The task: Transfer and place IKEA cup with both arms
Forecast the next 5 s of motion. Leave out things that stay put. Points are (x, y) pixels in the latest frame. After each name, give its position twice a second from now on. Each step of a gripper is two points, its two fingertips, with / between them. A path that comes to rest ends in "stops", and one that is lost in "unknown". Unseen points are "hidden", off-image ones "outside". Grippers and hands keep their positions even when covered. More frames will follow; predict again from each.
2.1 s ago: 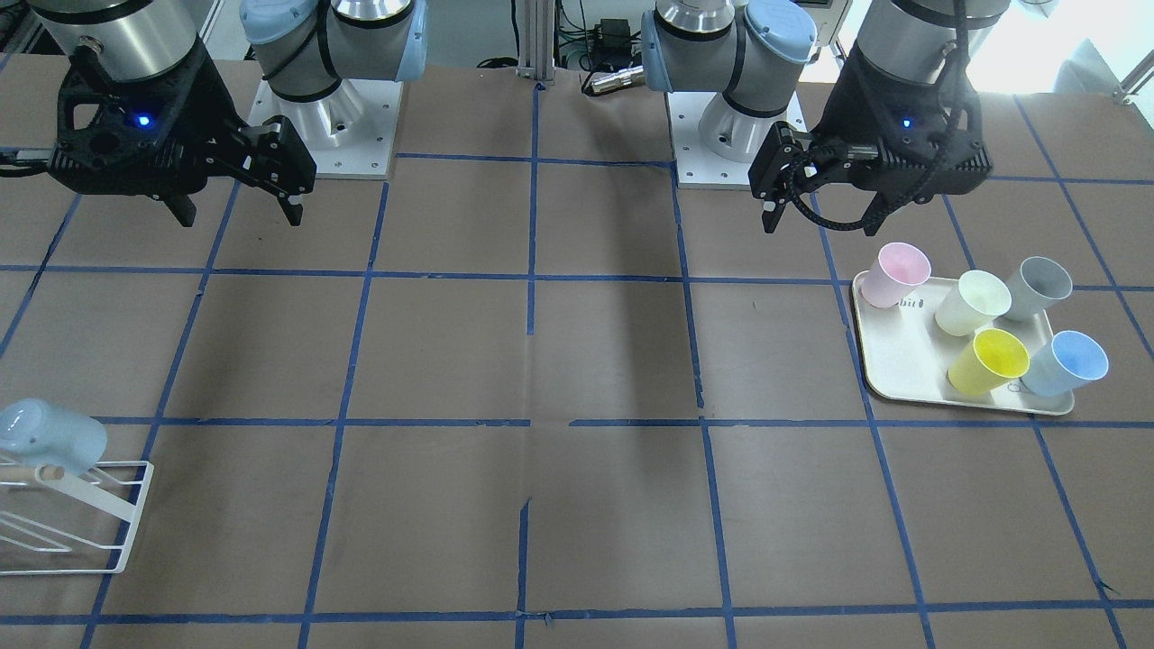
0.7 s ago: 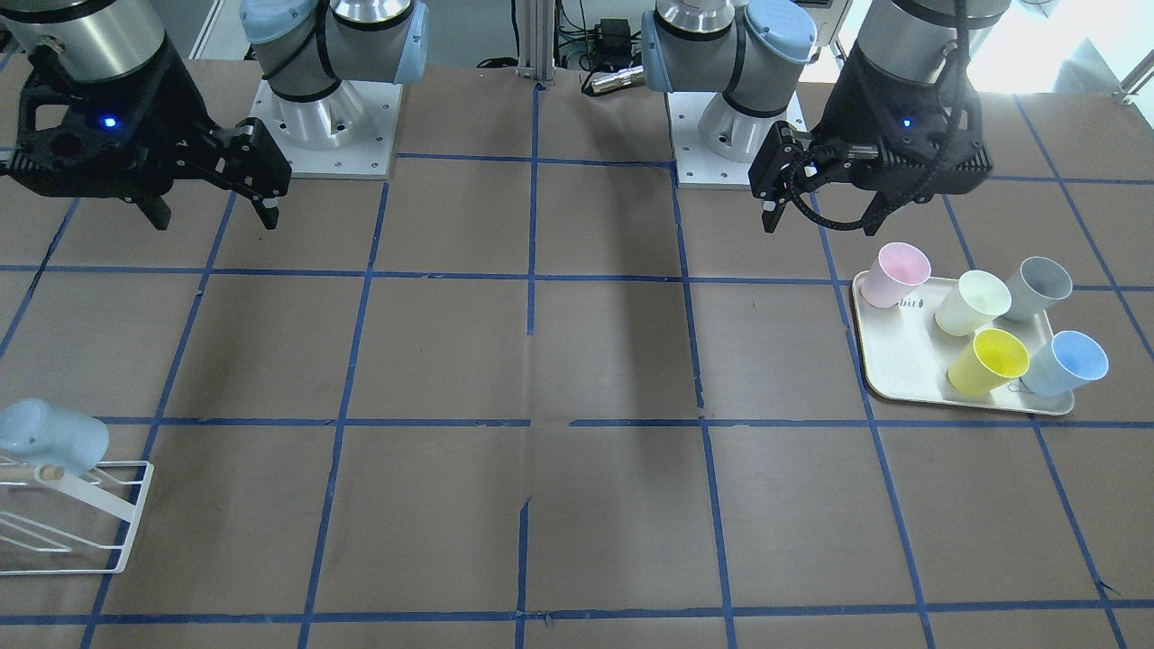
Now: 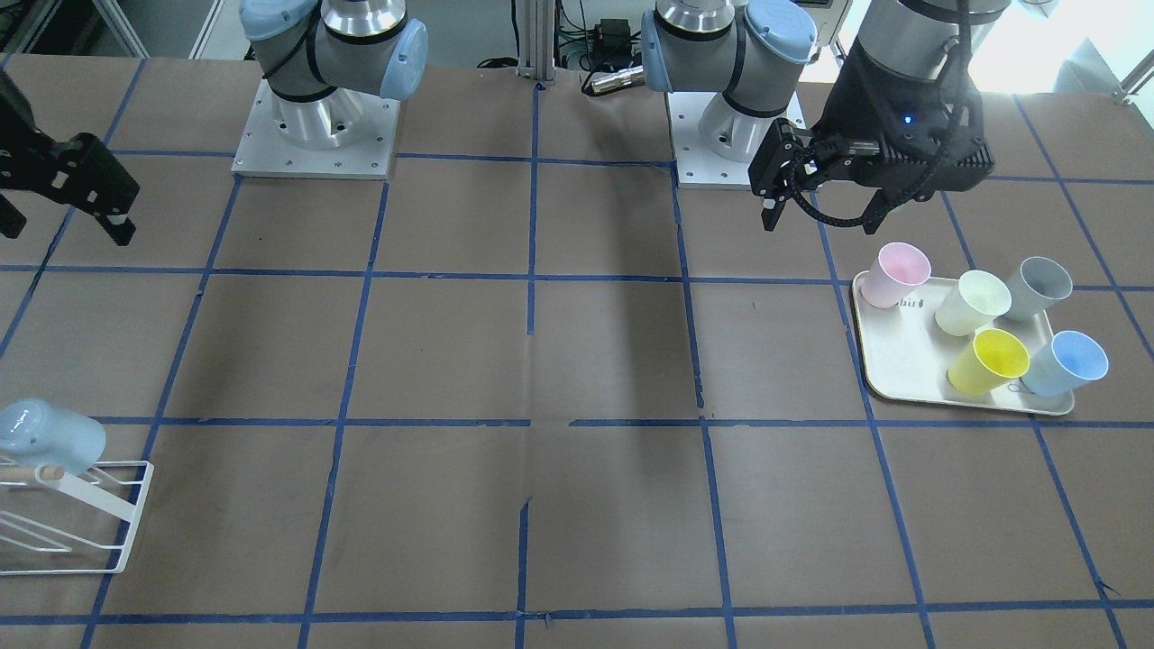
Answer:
light blue cup: (49, 436) (49, 436) (49, 436) (49, 436) (49, 436) (49, 436) (42, 435) (33, 433) (24, 431) (43, 385) (119, 326)
robot's left gripper: (860, 228)/(769, 226) (860, 229)/(770, 226) (860, 229)/(770, 227) (860, 229)/(770, 227) (858, 230)/(768, 227) (856, 231)/(767, 228) (855, 231)/(767, 229) (855, 231)/(766, 229) (857, 231)/(767, 228) (857, 231)/(768, 228) (822, 222)/(741, 216)
robot's right gripper: (127, 239)/(25, 232) (53, 292)/outside (36, 352)/outside (54, 394)/outside (65, 413)/outside (72, 420)/outside (74, 424)/outside (64, 427)/(6, 428) (34, 419)/outside (29, 355)/outside (136, 294)/(87, 304)

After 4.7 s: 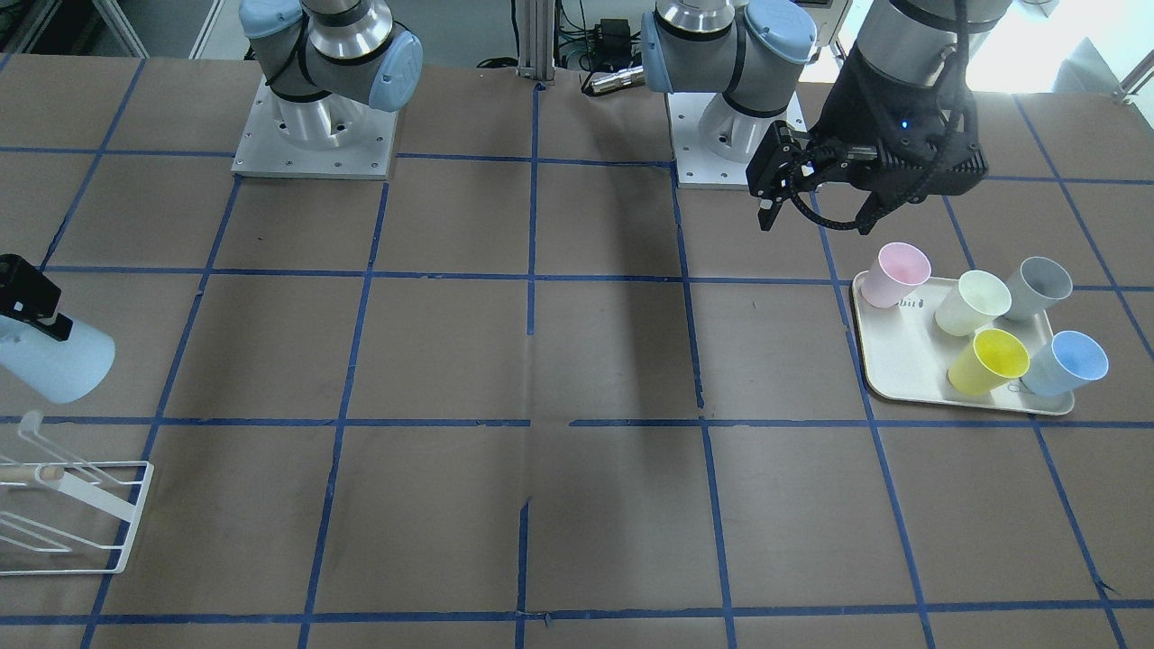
light blue cup: (56, 355) (168, 303) (280, 251) (351, 209) (383, 178) (415, 150) (442, 137) (446, 139) (447, 138) (463, 152) (485, 173)
robot's left gripper: (852, 228)/(764, 225) (793, 228)/(722, 220) (720, 253)/(686, 239) (585, 232)/(581, 211) (501, 197)/(507, 171) (465, 182)/(473, 148) (449, 187)/(455, 153) (444, 170)/(447, 136) (456, 180)/(460, 152) (464, 175)/(465, 170) (467, 174)/(468, 171)
robot's right gripper: (61, 332)/outside (194, 264)/(154, 279) (312, 210)/(283, 232) (364, 165)/(352, 191) (374, 142)/(378, 162) (390, 133)/(393, 152) (425, 115)/(423, 137) (429, 118)/(426, 140) (429, 116)/(426, 138) (429, 115)/(426, 136) (408, 116)/(407, 143)

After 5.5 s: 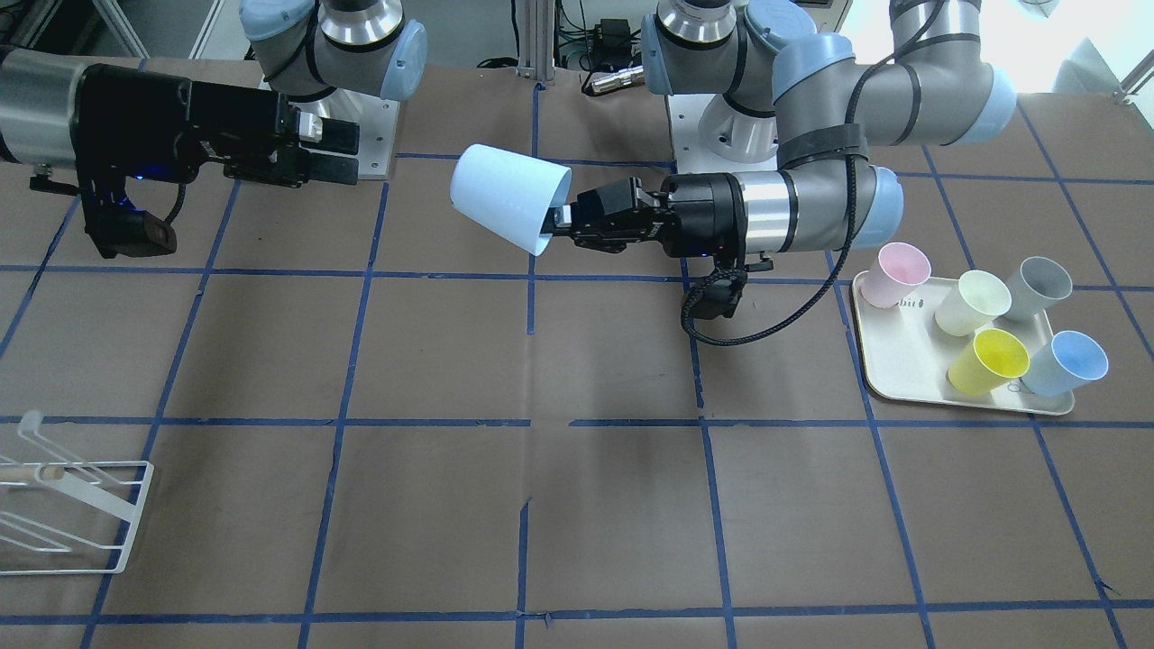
light blue cup: (510, 197) (611, 247) (718, 287) (815, 302) (846, 317) (878, 331) (904, 343) (906, 346) stops
robot's left gripper: (524, 224)/(524, 223) (621, 279)/(620, 278) (745, 299)/(743, 299) (860, 312)/(857, 311) (915, 321)/(913, 320) (923, 341)/(920, 340) (935, 359)/(932, 357) (941, 365)/(938, 364) (938, 365)/(935, 364) stops
robot's right gripper: (362, 141)/(362, 170) (348, 167)/(317, 191) (305, 199)/(246, 207) (299, 243)/(215, 240) (309, 264)/(213, 257) (311, 277)/(211, 272) (313, 258)/(214, 254) (317, 231)/(219, 228) stops

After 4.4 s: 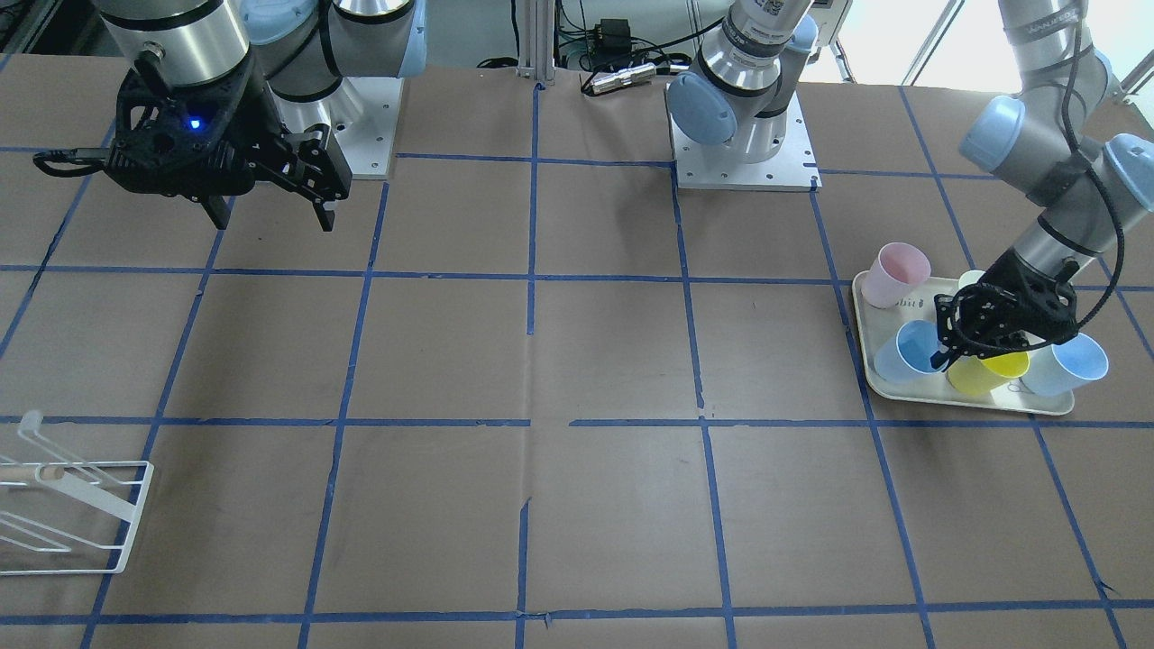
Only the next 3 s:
robot's left gripper: (936, 365)/(934, 364) (938, 367)/(929, 363) (975, 364)/(923, 346) (963, 336)/(896, 317) (864, 276)/(785, 266) (833, 187)/(745, 185) (843, 204)/(755, 202)

